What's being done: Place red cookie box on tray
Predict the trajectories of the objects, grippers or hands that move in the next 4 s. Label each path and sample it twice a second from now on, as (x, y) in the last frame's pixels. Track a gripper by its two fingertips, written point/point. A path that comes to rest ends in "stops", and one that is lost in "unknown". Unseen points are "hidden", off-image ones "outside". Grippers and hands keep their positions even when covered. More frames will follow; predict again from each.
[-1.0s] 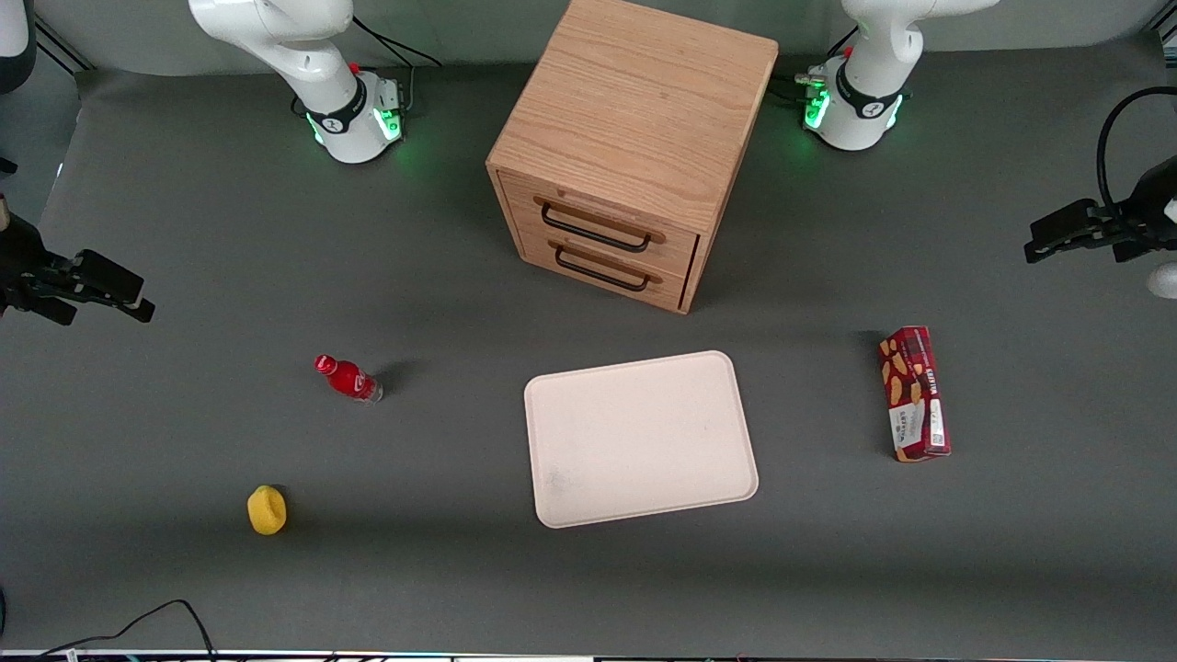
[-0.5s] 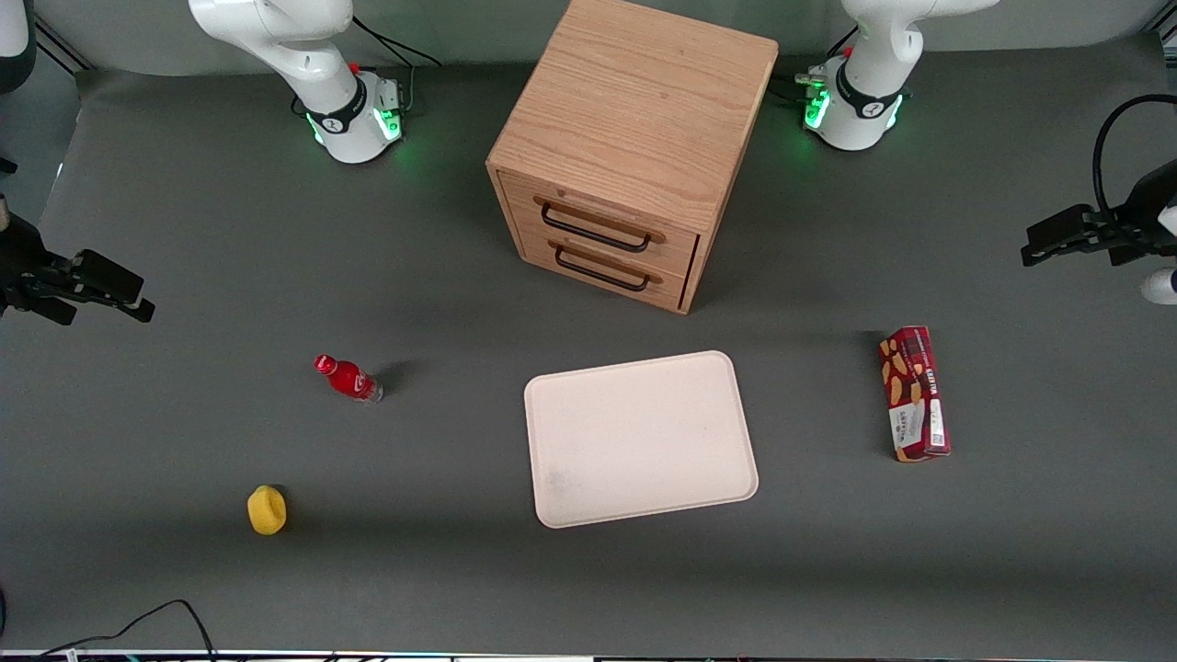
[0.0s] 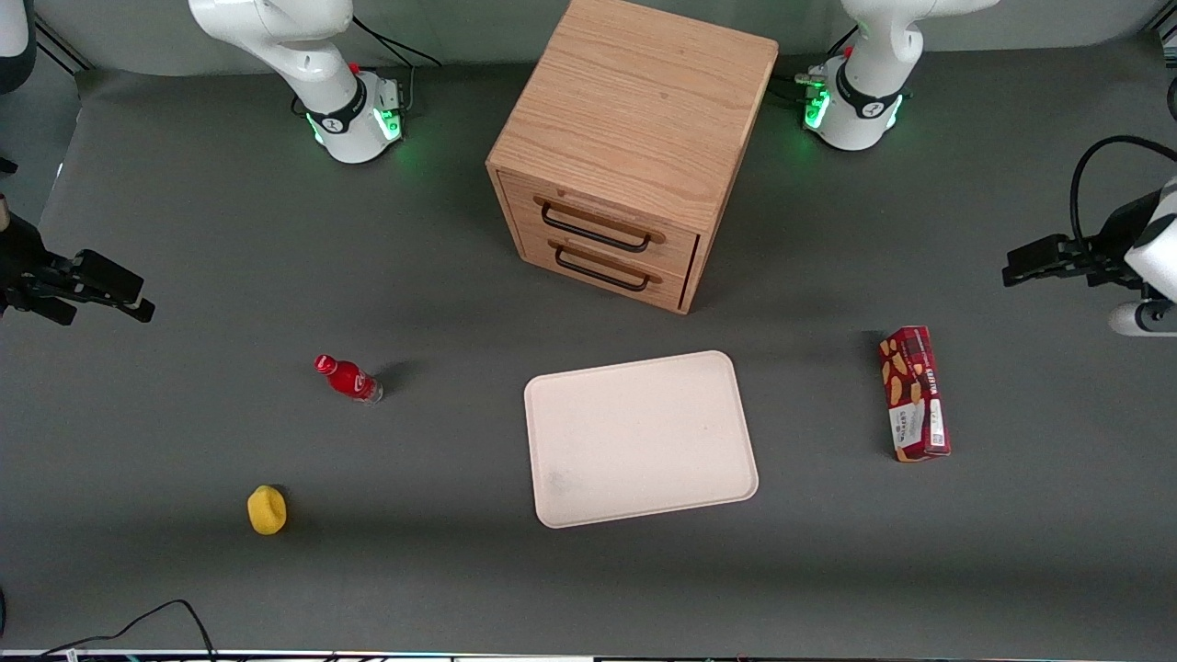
red cookie box: (914, 393) (914, 393) (914, 393) (914, 393) (852, 402) (789, 411) (726, 419) stops
right gripper: (1004, 278)/(1008, 259) (965, 351)/(967, 340) (914, 386)/(916, 379) (910, 388)/(912, 381) (841, 401)/(843, 394) (772, 414)/(774, 406) (703, 427)/(704, 419) (820, 405)/(822, 395) (1030, 333)/(1035, 322)

